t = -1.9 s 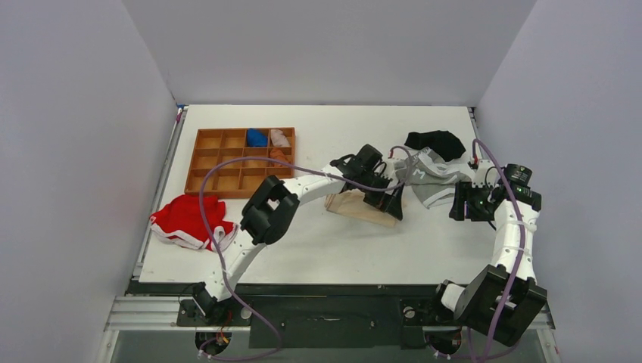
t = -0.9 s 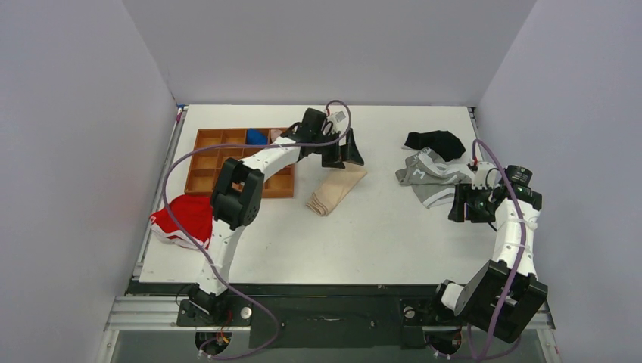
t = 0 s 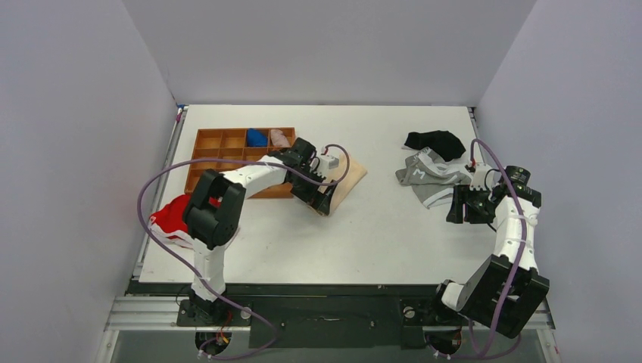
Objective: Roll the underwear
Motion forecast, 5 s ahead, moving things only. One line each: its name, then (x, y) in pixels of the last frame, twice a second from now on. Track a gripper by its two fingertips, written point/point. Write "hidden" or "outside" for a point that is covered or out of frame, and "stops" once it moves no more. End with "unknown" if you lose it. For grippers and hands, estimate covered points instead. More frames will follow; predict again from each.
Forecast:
beige underwear: (337, 188) (342, 191) (346, 195) (346, 195) (346, 195) (346, 195) (346, 195) (346, 195) (347, 200) (352, 220) (352, 220)
robot's left gripper: (311, 202)/(329, 214) (332, 225)/(345, 242) (324, 205)/(338, 227) (321, 177)/(338, 200) (324, 171)/(342, 195) (348, 196)/(354, 225) (346, 205)/(349, 233) (345, 213)/(346, 229) (349, 222)/(349, 226) (354, 252)/(354, 253) (352, 244)/(353, 244)
robot's right gripper: (448, 219)/(464, 219) (448, 220)/(464, 219) (445, 220)/(464, 220) (440, 203)/(468, 197) (449, 181)/(482, 179) (434, 189)/(464, 186) (431, 192)/(460, 188) (429, 194)/(458, 189) (428, 195)/(456, 190) (425, 199)/(451, 195) (424, 212)/(448, 201)

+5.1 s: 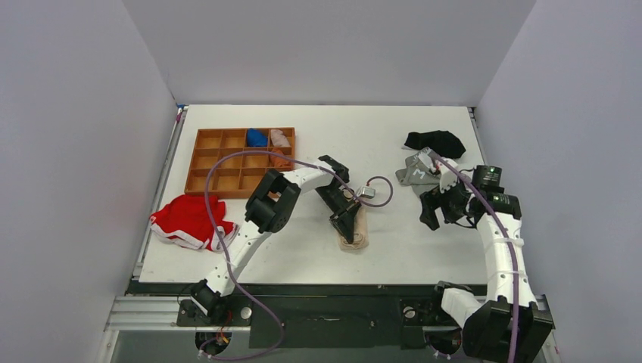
robot's left gripper: (352, 243)/(353, 243) (351, 242)/(352, 242) (351, 242)/(352, 241) (351, 242)/(352, 241) (351, 241)/(352, 241) (350, 240)/(352, 239) (343, 232)/(348, 232) (325, 214)/(332, 216) (291, 197)/(301, 205) (296, 211)/(304, 229) (329, 226)/(331, 247)
robot's right gripper: (420, 218)/(442, 204) (381, 243)/(388, 218) (365, 251)/(367, 226) (361, 251)/(362, 231) (358, 245)/(359, 236) (358, 243)/(359, 239) (358, 243)/(358, 240) (358, 245)/(358, 241) (356, 240)/(356, 237) stops

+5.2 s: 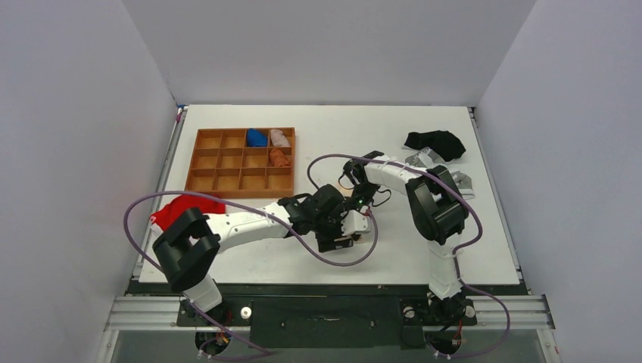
beige underwear: (348, 215) (348, 215) (348, 215) (348, 215) (350, 214) (352, 215) (350, 218) (345, 221) (342, 223) stops
robot's left gripper: (337, 226)/(339, 247) (343, 227)/(344, 247) (344, 228)/(345, 246) (345, 231)/(346, 240) (346, 234)/(347, 237) (345, 236)/(346, 239) (344, 235)/(344, 237) (340, 238)/(341, 238) (336, 241)/(337, 241) stops
robot's right gripper: (354, 239)/(355, 236) (355, 238)/(355, 236) (356, 237)/(356, 235) (356, 237)/(357, 235) (357, 236)/(358, 233) (366, 223)/(369, 217) (382, 218)/(387, 210) (370, 232)/(374, 219) (354, 243)/(356, 228) (349, 245)/(349, 231) (346, 239)/(345, 236)

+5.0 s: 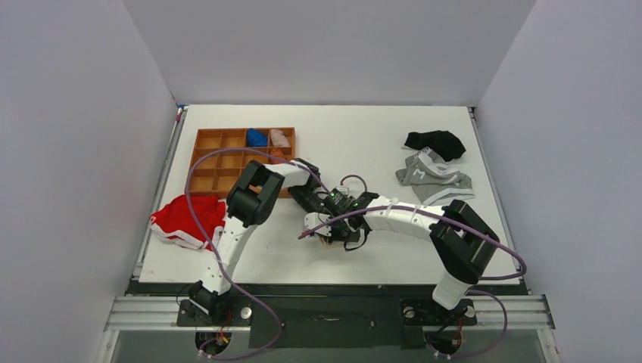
robot's left gripper: (332, 243)/(333, 243) (324, 237)/(329, 238) (312, 233)/(319, 237) (296, 229)/(303, 235) (282, 223)/(290, 231) (271, 217)/(282, 229) (250, 203)/(266, 213) (256, 196)/(273, 214) (293, 210)/(302, 238) (317, 215)/(319, 245) (323, 222)/(322, 251)
robot's right gripper: (345, 239)/(345, 236) (341, 247)/(340, 242) (338, 252)/(338, 248) (340, 251)/(340, 247) (340, 250)/(340, 247) (339, 248)/(339, 246) (339, 247)/(339, 245) stops

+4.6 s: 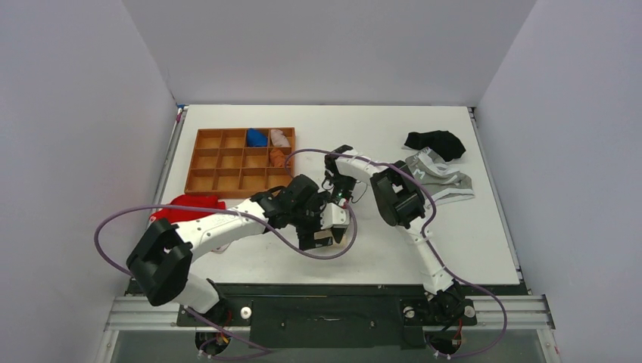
robot's left gripper: (321, 215)/(322, 246) (324, 222)/(323, 252) (326, 229)/(325, 253) (326, 238)/(326, 241) (330, 243)/(331, 247) (331, 241)/(332, 244) (330, 238)/(331, 240) stops
robot's right gripper: (337, 243)/(338, 242) (337, 243)/(338, 242) (337, 242)/(338, 242) (338, 243)/(339, 242) (349, 229)/(352, 225) (351, 224)/(354, 220) (355, 218)/(358, 214) (357, 217)/(361, 212) (354, 226)/(359, 213) (347, 237)/(350, 217) (346, 244)/(345, 223)

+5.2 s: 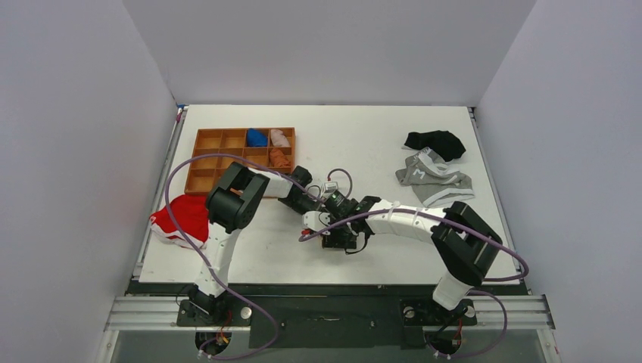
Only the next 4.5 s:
robot's left gripper: (332, 240)/(333, 239) (332, 240)/(333, 239) (329, 241)/(332, 240) (324, 240)/(328, 239) (306, 232)/(312, 232) (281, 221)/(288, 223) (269, 216)/(277, 225) (286, 214)/(294, 236) (321, 224)/(323, 253) (328, 221)/(330, 248)
robot's right gripper: (344, 242)/(343, 223) (343, 238)/(342, 232) (341, 242)/(342, 237) stops

